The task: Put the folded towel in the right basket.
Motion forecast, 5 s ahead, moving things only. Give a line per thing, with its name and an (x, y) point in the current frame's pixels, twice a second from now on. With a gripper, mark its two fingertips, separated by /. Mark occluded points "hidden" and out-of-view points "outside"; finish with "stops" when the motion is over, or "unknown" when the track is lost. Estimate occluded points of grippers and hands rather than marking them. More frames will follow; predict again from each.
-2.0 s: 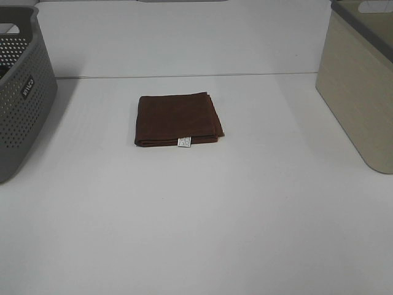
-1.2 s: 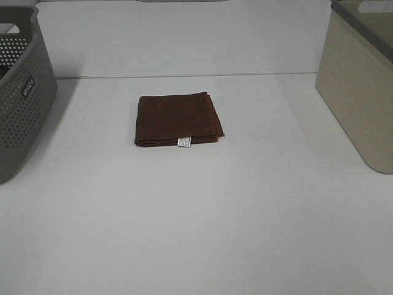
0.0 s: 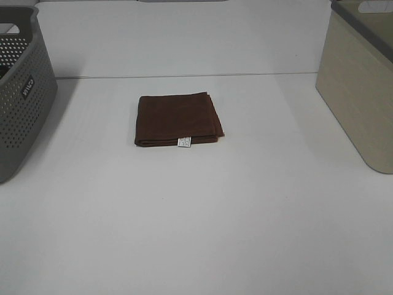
black gripper: outside outside outside outside outside outside outside outside (243, 41)/(278, 47) (215, 86)/(244, 98) (208, 100)/(233, 113)

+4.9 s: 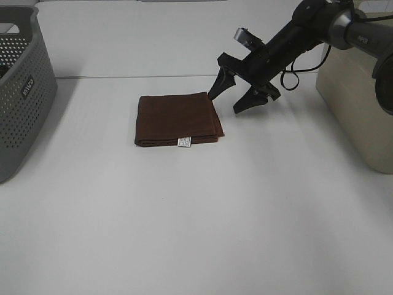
folded brown towel: (178, 119) (178, 119) (178, 119) (177, 119) (178, 102) (197, 37) (258, 1) (364, 4) hidden (390, 36) hidden
black gripper: (210, 98)/(235, 112) (203, 105)/(226, 116) (195, 109)/(218, 118) (198, 114)/(207, 116) (192, 88)/(196, 88) outside outside outside outside outside outside

